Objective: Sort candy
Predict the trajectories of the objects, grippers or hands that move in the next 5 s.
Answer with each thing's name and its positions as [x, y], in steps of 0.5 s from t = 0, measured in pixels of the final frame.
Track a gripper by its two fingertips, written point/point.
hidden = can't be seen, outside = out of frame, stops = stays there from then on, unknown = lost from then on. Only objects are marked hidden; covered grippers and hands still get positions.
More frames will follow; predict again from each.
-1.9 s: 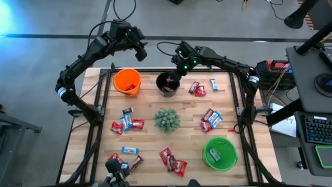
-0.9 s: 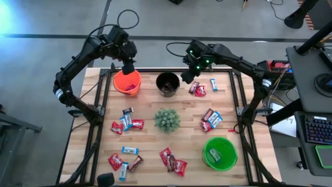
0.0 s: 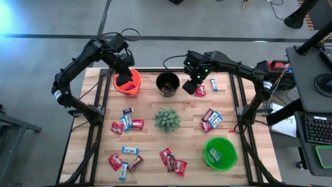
red candy packet: [137, 124] [137, 124] [137, 124] [137, 124] [137, 124] [137, 124] [137, 124] [137, 124] [139, 123] [139, 122] [141, 119]
robot's left gripper: [132, 78]/[132, 81] [131, 93]/[131, 97] [128, 98]/[129, 104] [129, 107]/[129, 113] [136, 112]/[137, 118] [138, 115]/[139, 121] [137, 118]/[138, 124] [137, 120]/[138, 126] [137, 122]/[138, 126] [138, 125]/[138, 125] [144, 118]/[144, 118]
robot's right gripper: [187, 89]/[190, 86] [188, 90]/[191, 87] [203, 86]/[206, 83] [214, 79]/[217, 76] stops

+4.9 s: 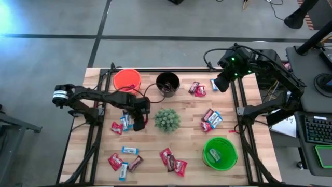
red candy packet: [141, 121] [141, 110] [138, 97] [131, 81] [127, 72] [125, 68] [122, 65] [127, 75] [131, 84] stops
robot's left gripper: [143, 121]/[143, 121] [144, 109]/[144, 109] [137, 96]/[137, 96] [132, 84]/[132, 84] [127, 75]/[127, 75] [125, 70]/[125, 70] [121, 67]/[121, 67] [123, 68]/[124, 70] stops
robot's right gripper: [214, 81]/[217, 78] [213, 76]/[217, 72] [203, 72]/[207, 69] [200, 67]/[204, 64] [209, 55]/[212, 53] [215, 47]/[219, 46] [217, 40]/[221, 39] [217, 40]/[221, 38] [209, 46]/[213, 45] [217, 63]/[220, 61] [215, 68]/[221, 67]

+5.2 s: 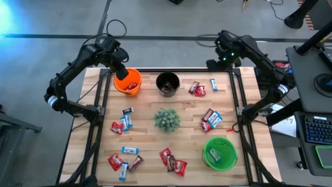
brown candy bar: [208, 115] [208, 115] [208, 115] [208, 115] [208, 115] [208, 115] [208, 115] [207, 115] [207, 115] [205, 113] [200, 96]
robot's right gripper: [213, 72]/[218, 71] [206, 91]/[212, 89] [204, 102]/[211, 101] [202, 112]/[209, 112] [203, 115]/[210, 115] [203, 115]/[209, 117] [206, 114]/[212, 116] [204, 114]/[209, 116] [206, 114]/[208, 115] [204, 111]/[204, 111] [199, 92]/[200, 92]

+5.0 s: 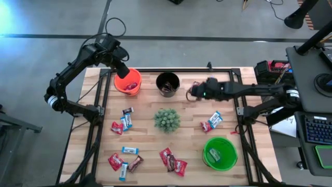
brown candy bar: [200, 96] [197, 75] [182, 72] [170, 72] [168, 78] [167, 84] stops
robot's left gripper: [123, 64]/[125, 67] [125, 62]/[127, 64] [125, 59]/[127, 62] [125, 59]/[127, 62] [122, 63]/[124, 66] [117, 56]/[121, 60] [115, 72]/[118, 76] [116, 86]/[119, 90] [131, 104]/[133, 109] [128, 122]/[130, 127] [127, 134]/[128, 141]
robot's right gripper: [199, 92]/[200, 92] [196, 71]/[196, 71] [178, 71]/[178, 71] [168, 70]/[168, 70] [166, 72]/[168, 71] [167, 71]/[170, 70] [178, 68]/[182, 66] [188, 65]/[193, 63] [197, 69]/[201, 66] [201, 72]/[204, 69] [201, 72]/[205, 69]

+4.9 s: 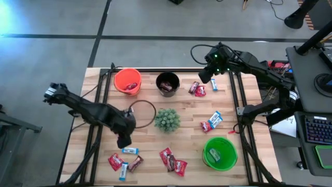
blue and white candy bar: [130, 150] [130, 150] hidden hidden hidden hidden [132, 144] [137, 128] [144, 105] [152, 83] [159, 72]
robot's left gripper: [126, 132]/[128, 138] [129, 141]/[129, 148] [131, 144]/[130, 151] [129, 147]/[129, 153] [128, 147]/[128, 150] [128, 150]/[128, 150] [129, 149]/[129, 149] [138, 130]/[138, 130] [144, 107]/[144, 107] [151, 84]/[151, 84] [159, 73]/[159, 73]
robot's right gripper: [201, 72]/[205, 69] [201, 72]/[205, 70] [201, 73]/[205, 71] [199, 77]/[204, 75] [199, 77]/[204, 75] [199, 77]/[204, 75] [200, 77]/[204, 75] [203, 74]/[207, 71] [205, 71]/[209, 68] [200, 69]/[203, 66] [190, 66]/[192, 63]

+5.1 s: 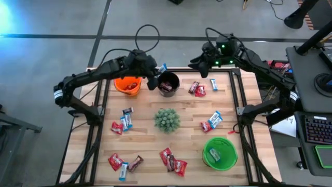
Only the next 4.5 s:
robot's left gripper: [160, 72]/[160, 72] [161, 72]/[161, 72] [162, 73]/[162, 73] [162, 74]/[162, 74] [162, 74]/[162, 74] [160, 76]/[160, 78] [149, 82]/[150, 87] [138, 89]/[138, 93] [129, 88]/[129, 93] [127, 89]/[127, 94]
robot's right gripper: [188, 66]/[189, 63] [171, 72]/[172, 68] [165, 74]/[166, 70] [161, 72]/[163, 69] [162, 70]/[162, 70] [167, 71]/[167, 71] [182, 83]/[183, 82] [196, 100]/[196, 100] [203, 121]/[203, 121] [209, 140]/[210, 140]

